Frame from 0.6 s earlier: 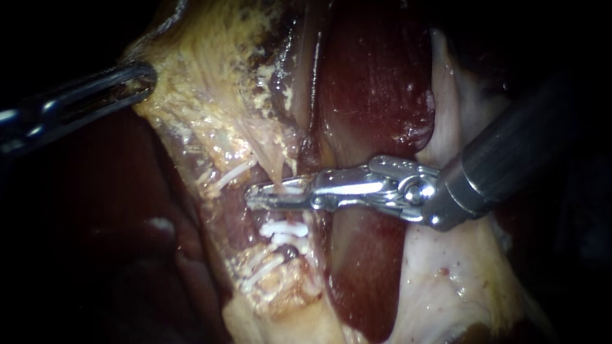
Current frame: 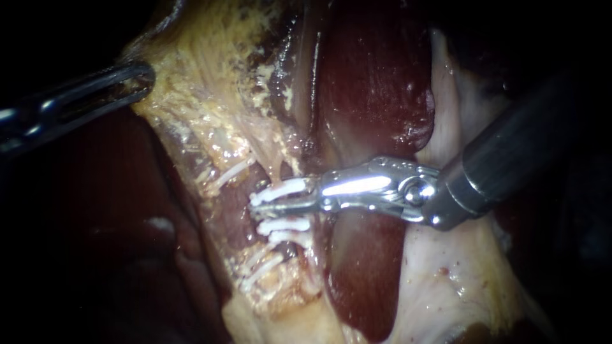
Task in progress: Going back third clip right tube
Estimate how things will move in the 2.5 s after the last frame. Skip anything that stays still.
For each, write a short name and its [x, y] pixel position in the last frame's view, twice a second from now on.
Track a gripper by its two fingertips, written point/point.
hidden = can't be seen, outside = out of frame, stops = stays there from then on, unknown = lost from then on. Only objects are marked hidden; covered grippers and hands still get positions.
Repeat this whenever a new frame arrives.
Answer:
left gripper: [152, 70]/[151, 86] [151, 70]/[150, 86] [151, 70]/[150, 86] [150, 70]/[149, 86] [150, 70]/[149, 86] [168, 74]/[167, 90]
right gripper: [254, 198]/[253, 212] [263, 193]/[260, 218] [270, 188]/[260, 229] [309, 175]/[307, 225] [340, 162]/[348, 222] [347, 158]/[354, 222]

